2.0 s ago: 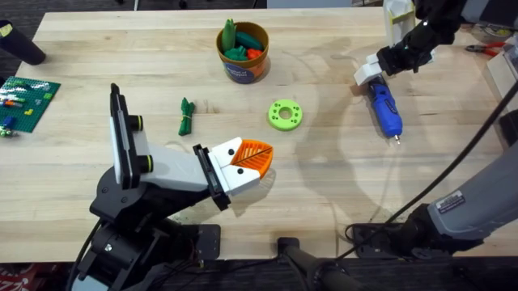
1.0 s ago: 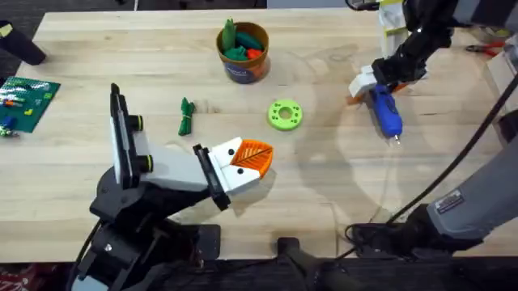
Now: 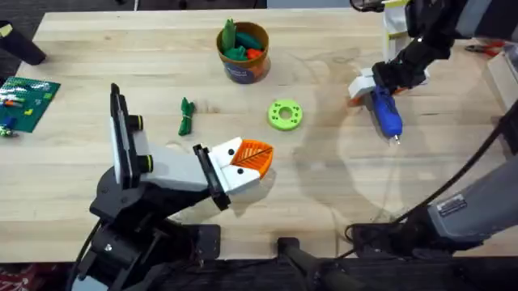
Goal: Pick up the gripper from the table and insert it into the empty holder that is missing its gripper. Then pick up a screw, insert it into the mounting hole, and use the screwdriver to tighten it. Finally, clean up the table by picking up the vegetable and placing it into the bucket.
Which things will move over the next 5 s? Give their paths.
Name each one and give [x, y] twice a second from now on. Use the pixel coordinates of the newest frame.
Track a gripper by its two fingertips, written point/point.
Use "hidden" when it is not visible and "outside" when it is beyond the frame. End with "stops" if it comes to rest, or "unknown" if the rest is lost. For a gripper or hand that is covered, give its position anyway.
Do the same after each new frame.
robot's right gripper: [359, 98]/[391, 93] [359, 99]/[391, 93] [359, 99]/[390, 93] [359, 99]/[391, 93] [360, 98]/[392, 93] [360, 99]/[392, 94] [360, 98]/[391, 93] [361, 100]/[393, 95] [369, 94]/[403, 87] [378, 91]/[390, 88] [365, 97]/[398, 90]

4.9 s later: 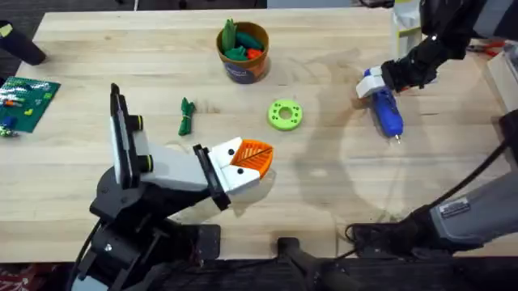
blue electric screwdriver: [384, 105] [384, 105] [384, 105] [388, 100] [399, 80] [410, 60] [360, 41] [361, 41] [353, 53] [319, 59] [287, 53]
robot's right gripper: [366, 97]/[397, 90] [365, 93]/[398, 86] [365, 97]/[392, 91] [380, 97]/[380, 97] [399, 73]/[399, 73] [399, 36]/[399, 36] outside [362, 9]/[362, 9] [329, 11]/[329, 11] [317, 44]/[317, 44] [298, 24]/[298, 24]

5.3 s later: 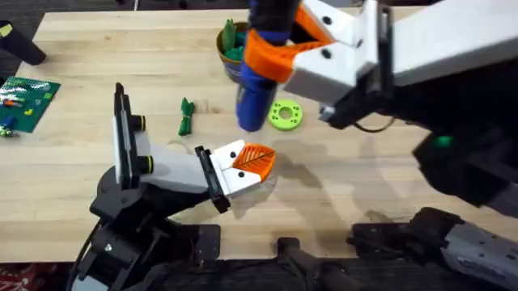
blue electric screwdriver: [265, 50] [241, 61] [237, 68] [235, 70] [235, 70] [233, 72] [230, 73] [231, 74] [233, 75] [231, 77] [220, 46]
robot's right gripper: [248, 18]/[248, 18] [220, 37]/[220, 37] [218, 46]/[218, 46] [217, 52]/[217, 52] [217, 52]/[217, 52] [215, 54]/[215, 54] [213, 56]/[213, 56] [214, 54]/[214, 53] [214, 58]/[214, 58] [213, 61]/[213, 61] [206, 51]/[206, 51]

